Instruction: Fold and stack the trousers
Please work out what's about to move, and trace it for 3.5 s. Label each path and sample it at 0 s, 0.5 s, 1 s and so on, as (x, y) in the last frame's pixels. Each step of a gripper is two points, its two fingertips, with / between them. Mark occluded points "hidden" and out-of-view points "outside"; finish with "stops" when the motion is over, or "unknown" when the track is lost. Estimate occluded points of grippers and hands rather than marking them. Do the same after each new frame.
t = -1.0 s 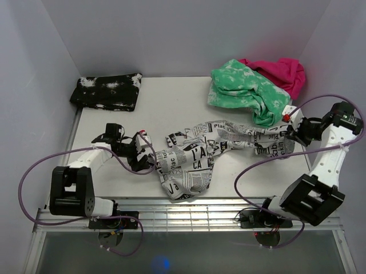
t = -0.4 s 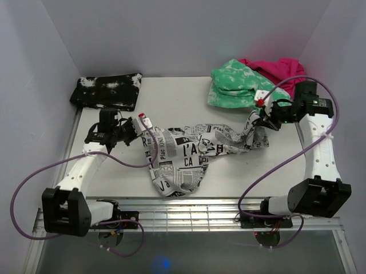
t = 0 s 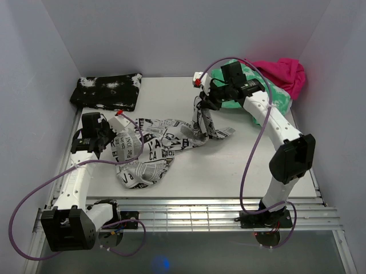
newspaper-print trousers: (161, 146) (161, 143) (162, 143) (162, 143) (162, 143) (162, 143) (164, 151) (187, 146)
robot's left gripper: (106, 134)/(106, 134) (111, 151)/(111, 151) (115, 150)/(115, 150) (117, 146)/(117, 146) (116, 144)/(116, 144) (116, 144)/(116, 144) (111, 148)/(111, 148) (111, 153)/(111, 153)
robot's right gripper: (202, 106)/(202, 105) (210, 128)/(213, 113) (180, 169)/(173, 158) (165, 161)/(159, 153) (174, 162)/(168, 154) (171, 159)/(167, 154) (188, 157)/(188, 157) (249, 163)/(249, 163)

